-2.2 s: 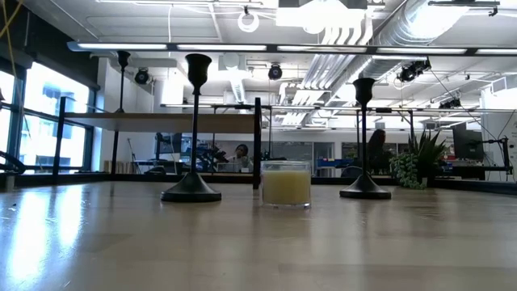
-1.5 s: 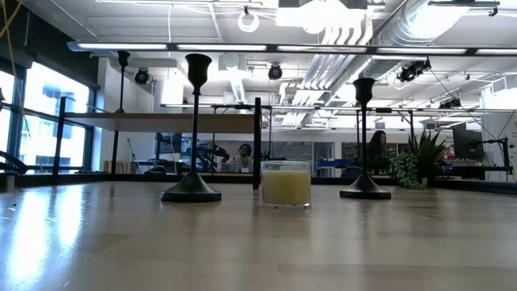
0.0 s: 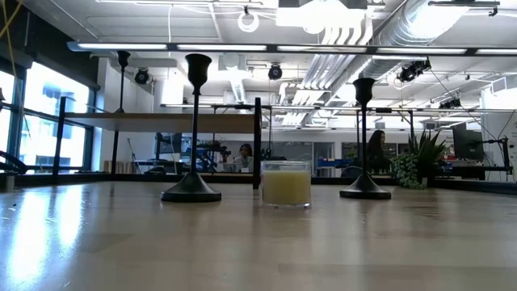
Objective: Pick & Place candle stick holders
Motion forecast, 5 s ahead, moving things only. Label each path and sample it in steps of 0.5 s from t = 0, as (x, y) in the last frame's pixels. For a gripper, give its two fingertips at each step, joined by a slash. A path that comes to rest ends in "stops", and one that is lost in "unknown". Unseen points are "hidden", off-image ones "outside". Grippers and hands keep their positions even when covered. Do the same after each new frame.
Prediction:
small lilac candle in glass jar: hidden hidden hidden (229, 20) (229, 46) (230, 68) (232, 83) (235, 98) (236, 107) (237, 112) (238, 112)
robot's left gripper: outside outside (230, 1)/outside (232, 28)/(246, 23) (233, 57)/(247, 52) (229, 72)/(242, 68) (232, 91)/(245, 87) (236, 104)/(250, 101) (235, 114)/(249, 111) (231, 120)/(245, 117) (234, 119)/(249, 117)

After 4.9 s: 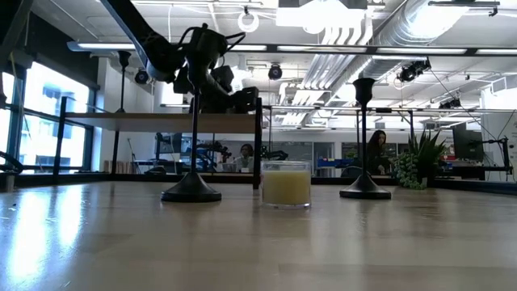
robot's left gripper: (233, 119)/(247, 117) (234, 118)/(251, 115) (237, 113)/(254, 110) (235, 98)/(252, 95) (235, 36)/(251, 31) outside outside outside outside (174, 40)/(195, 15) (174, 90)/(198, 75)

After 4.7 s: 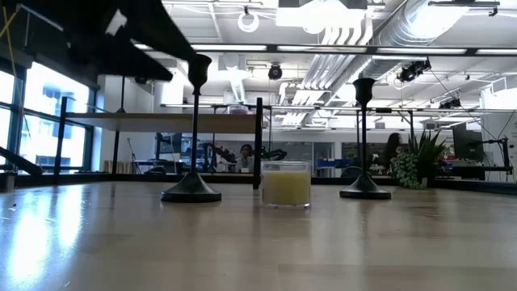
black candlestick holder: (194, 129) (194, 129) (194, 129) (190, 129) (187, 129) (195, 83) (204, 11) (187, 11) (167, 32) (169, 58) (170, 78)
robot's left gripper: (174, 73)/(197, 54) (181, 104)/(206, 92) (184, 124)/(209, 117) (195, 123)/(196, 123) (195, 122)/(196, 122) (211, 79)/(211, 79) outside (188, 10)/(189, 10) (168, 33)/(168, 33) (172, 58)/(172, 58) (168, 81)/(168, 81)

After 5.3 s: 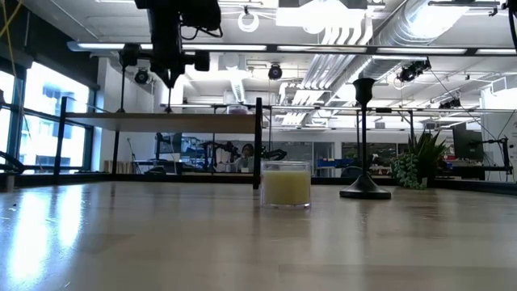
robot's left gripper: (170, 88)/(170, 88) (169, 90)/(169, 90) (168, 90)/(169, 90) (167, 91)/(172, 92) (167, 84)/(172, 85) (168, 70)/(181, 71) (170, 46)/(189, 37) outside outside outside outside
robot's right gripper: outside outside outside outside outside outside outside outside outside outside outside/(269, 5)

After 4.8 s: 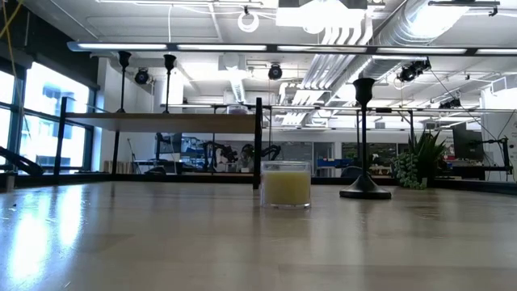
robot's right gripper: outside outside outside outside outside outside outside/(300, 4) outside/(314, 45) outside/(281, 36) outside/(282, 38) (257, 19)/(293, 63)

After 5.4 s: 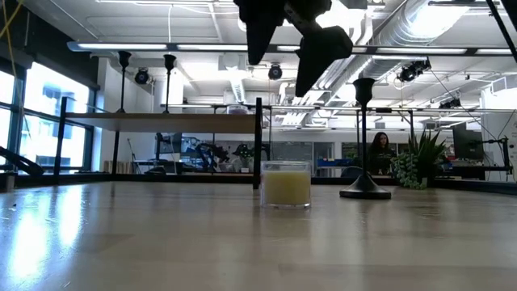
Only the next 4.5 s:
yellow candle in glass jar: (286, 185) (286, 185) (286, 185) (286, 185) (286, 185) (286, 185) (286, 185) (284, 184) (288, 185) (308, 165)
robot's right gripper: (257, 63)/(300, 96) (264, 99)/(308, 119) (267, 133)/(313, 148) (259, 149)/(305, 163) (262, 163)/(308, 172) (262, 179)/(308, 186) (261, 180)/(304, 187) (273, 181)/(298, 186) (278, 181)/(301, 185) (300, 161)/(319, 166)

